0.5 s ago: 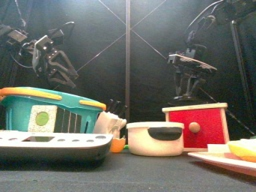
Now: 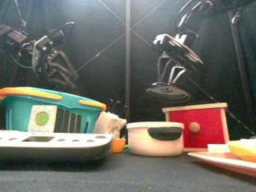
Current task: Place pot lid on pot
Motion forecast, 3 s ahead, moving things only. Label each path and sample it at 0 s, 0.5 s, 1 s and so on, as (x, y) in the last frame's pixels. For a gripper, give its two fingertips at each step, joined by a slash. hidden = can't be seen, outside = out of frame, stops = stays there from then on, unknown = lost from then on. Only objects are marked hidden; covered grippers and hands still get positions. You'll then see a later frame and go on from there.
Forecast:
black pot lid: (168, 92) (160, 102) (157, 112) (155, 117) (155, 120) (155, 122) (155, 123)
right gripper: (160, 84)/(169, 83) (152, 93)/(161, 93) (148, 103)/(157, 103) (146, 109)/(155, 109) (146, 113)/(154, 112) (146, 116)/(154, 115) (146, 117)/(154, 116)

